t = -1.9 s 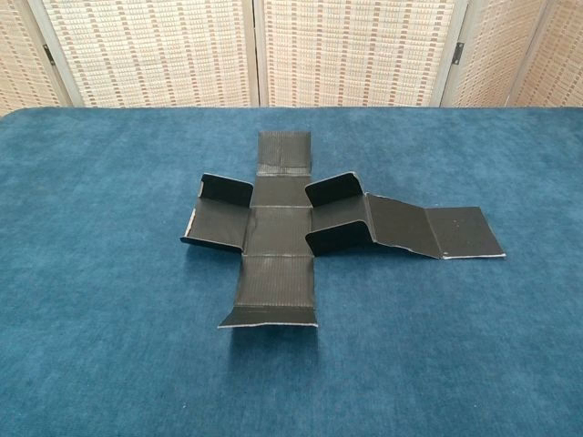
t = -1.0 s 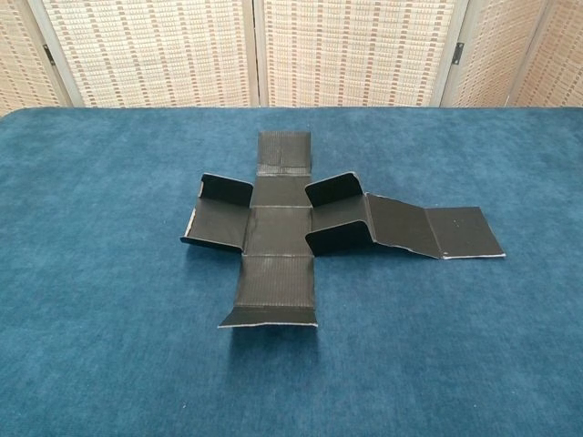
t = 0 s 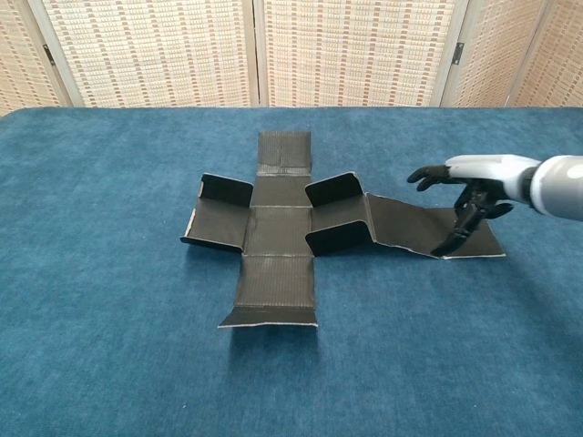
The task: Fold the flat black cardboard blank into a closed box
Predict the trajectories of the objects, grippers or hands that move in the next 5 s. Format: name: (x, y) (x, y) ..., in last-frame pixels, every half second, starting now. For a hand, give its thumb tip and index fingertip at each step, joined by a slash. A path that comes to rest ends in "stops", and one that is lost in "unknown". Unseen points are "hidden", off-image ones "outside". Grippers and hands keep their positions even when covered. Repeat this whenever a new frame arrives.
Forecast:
black cardboard box: (312, 229) (312, 229) (304, 229) (285, 239) (278, 243) (274, 245) (271, 251) (278, 260) (269, 240) (260, 234) (243, 228)
left robot hand: outside outside outside (60, 233)/(92, 149) (126, 239)/(160, 162) (150, 258)/(190, 178) (191, 253)/(224, 167) (202, 277)/(237, 198) (208, 288)/(226, 215) (204, 287)/(220, 218) (186, 268)/(202, 205)
right robot hand: (432, 254)/(407, 180) (398, 258)/(377, 193) (386, 247)/(370, 191) (357, 243)/(341, 183) (354, 244)/(334, 184) (351, 245)/(330, 183) (334, 231)/(290, 171) (333, 211)/(261, 168) (304, 196)/(220, 165) (304, 189)/(209, 138) (332, 167)/(255, 80)

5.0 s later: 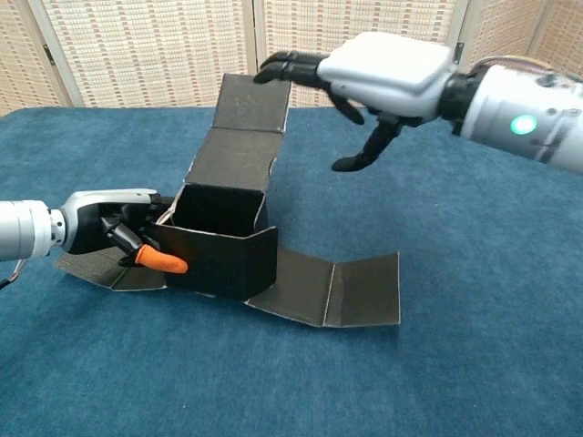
black cardboard box: (243, 228) (214, 168) (208, 116) (207, 122) (211, 131) (221, 152) (234, 194) (246, 224) (249, 230) stops
left robot hand: (186, 268)/(202, 205) (170, 203)/(193, 168) (176, 127)/(205, 127) (181, 145)/(205, 134) (188, 161)/(209, 140) (196, 190)/(215, 154) (208, 247)/(224, 187) (215, 285)/(233, 213) (216, 288)/(234, 216) stops
right robot hand: (332, 167)/(255, 80) (479, 103)/(501, 0) (402, 120)/(414, 0) (328, 95)/(330, 0) (288, 91)/(280, 0) (273, 136)/(235, 18) (282, 213)/(194, 109) (300, 263)/(213, 192) (298, 270)/(218, 207) (291, 272)/(214, 216) (278, 267)/(206, 223)

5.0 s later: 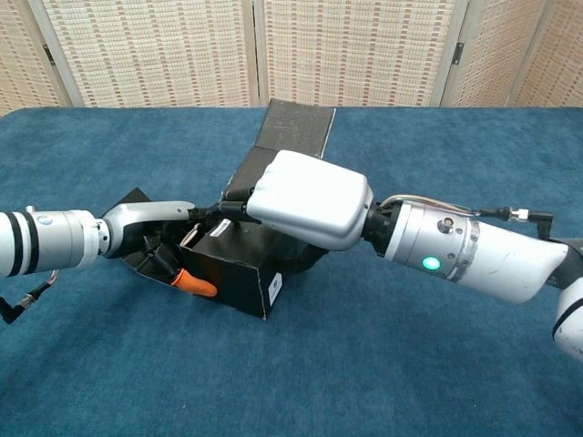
black cardboard box: (247, 233) (246, 233) (249, 233) (250, 232) (249, 231) (248, 228) (253, 223) (250, 228) (249, 228) (249, 228) (241, 223)
left robot hand: (215, 292)/(234, 218) (215, 293)/(234, 218) (220, 294)/(237, 218) (223, 293)/(239, 217) (226, 291)/(240, 216) (226, 287)/(238, 214) (227, 284)/(240, 212) (215, 286)/(228, 201) (179, 250)/(200, 160) (177, 244)/(199, 151) (169, 241)/(192, 149)
right robot hand: (278, 267)/(206, 223) (278, 270)/(229, 226) (280, 271)/(237, 233) (283, 271)/(241, 237) (287, 270)/(244, 239) (290, 269)/(248, 239) (307, 263)/(262, 233) (322, 253)/(230, 183) (365, 274)/(329, 165) (313, 291)/(323, 209) (273, 288)/(298, 206)

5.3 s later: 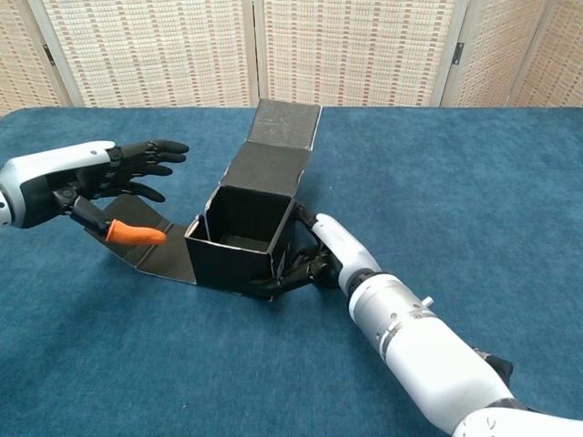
black cardboard box: (237, 220) (237, 217) (241, 167) (251, 108) (272, 141) (259, 162) (254, 182) (256, 206) (259, 229) (262, 234) (261, 227)
left robot hand: (165, 239)/(189, 148) (162, 241)/(187, 150) (148, 207)/(166, 169) (179, 293)/(210, 253) (173, 178)/(189, 120) (181, 164)/(214, 106) (195, 187)/(231, 139) (209, 230)/(242, 198) (217, 268)/(247, 246) (221, 282)/(247, 260) (216, 271)/(243, 237)
right robot hand: (250, 287)/(282, 204) (247, 278)/(282, 198) (247, 203)/(279, 164) (266, 135)/(296, 110) (299, 177)/(323, 139) (281, 206)/(307, 154) (274, 236)/(294, 169) (278, 263)/(289, 190) (285, 286)/(287, 210) (286, 299)/(292, 219) (284, 293)/(292, 215)

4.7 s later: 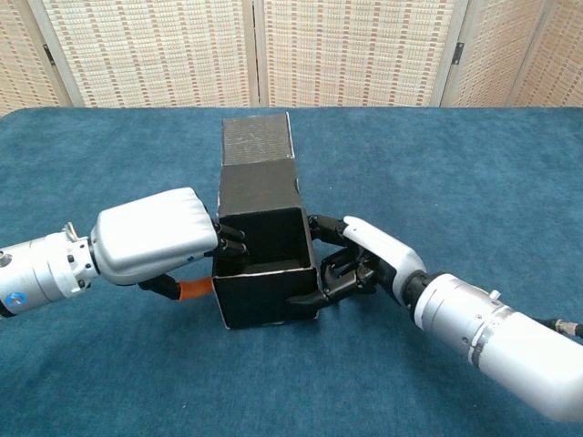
black cardboard box: (262, 235) (261, 221) (259, 209) (258, 207) (261, 210) (261, 211) (261, 211) (265, 201) (263, 184) (246, 210) (238, 221)
left robot hand: (220, 282)/(243, 262) (214, 264)/(242, 219) (198, 229)/(245, 154) (177, 235)/(214, 147) (180, 253)/(204, 173) (210, 263)/(225, 191) (227, 269)/(236, 202) (232, 265)/(239, 195) (231, 263)/(238, 188) (224, 267)/(232, 195) (218, 255)/(222, 196)
right robot hand: (287, 301)/(293, 221) (282, 287)/(291, 211) (275, 261)/(288, 197) (276, 271)/(290, 194) (305, 261)/(318, 176) (352, 137)/(374, 58) (371, 123)/(395, 48) (351, 153)/(378, 95) (300, 152)/(327, 112) (224, 103)/(251, 73) (233, 188)/(227, 118)

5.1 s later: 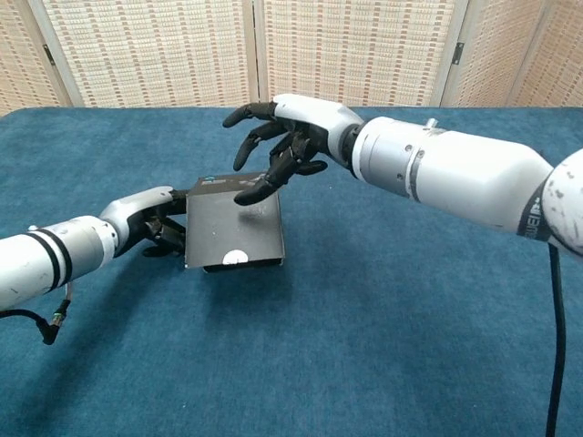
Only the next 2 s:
left robot hand: (217, 253)/(220, 196) (213, 265)/(217, 191) (180, 262)/(202, 178) (170, 258)/(199, 169) (123, 234)/(152, 142)
right robot hand: (235, 200)/(224, 125) (247, 226)/(222, 143) (260, 235)/(223, 157) (261, 241)/(238, 177) (278, 217)/(236, 121)

